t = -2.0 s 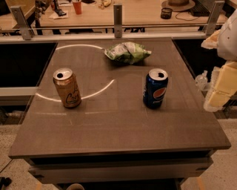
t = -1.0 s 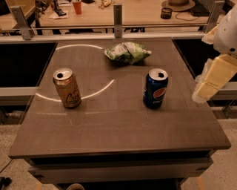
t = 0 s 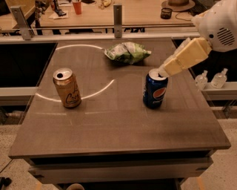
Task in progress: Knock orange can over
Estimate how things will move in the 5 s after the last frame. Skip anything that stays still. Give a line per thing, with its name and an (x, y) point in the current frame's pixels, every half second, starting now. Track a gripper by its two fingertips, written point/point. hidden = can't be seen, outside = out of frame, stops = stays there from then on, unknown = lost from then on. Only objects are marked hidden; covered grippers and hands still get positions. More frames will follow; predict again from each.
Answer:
robot gripper: (160, 72)/(193, 20) (138, 71)/(169, 16) (123, 73)/(152, 19) (113, 76)/(140, 25) (106, 81)/(134, 32) (98, 86)/(127, 38) (86, 100)/(118, 54) (81, 112)/(111, 66) (79, 119)/(108, 72) (74, 117)/(107, 73) (67, 112)/(104, 73)

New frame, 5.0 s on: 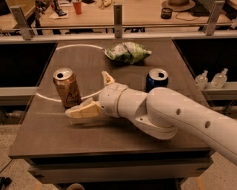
orange LaCroix can: (67, 88) (67, 88) (67, 88) (68, 87) (70, 84) (70, 72) (74, 58) (72, 46) (69, 35) (73, 37) (89, 65)
blue Pepsi can: (155, 89) (155, 89) (155, 89) (155, 89) (155, 89) (157, 88) (161, 87) (159, 88) (157, 89) stops
robot gripper: (67, 112)/(104, 73) (59, 108)/(96, 70) (51, 105)/(88, 68) (50, 97)/(77, 70) (56, 89)/(72, 73) (57, 77)/(73, 61) (62, 63)/(77, 46) (66, 57)/(72, 36) (69, 50)/(67, 26) (78, 54)/(68, 29) (97, 78)/(81, 58)

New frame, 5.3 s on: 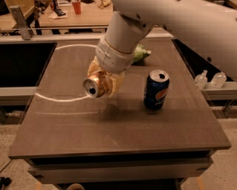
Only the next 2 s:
orange LaCroix can: (99, 84) (99, 96) (100, 102) (101, 105) (102, 108)
robot gripper: (110, 95)/(90, 78) (109, 106)/(90, 90) (110, 111)/(89, 96) (112, 112)/(90, 100) (113, 114)/(90, 103)

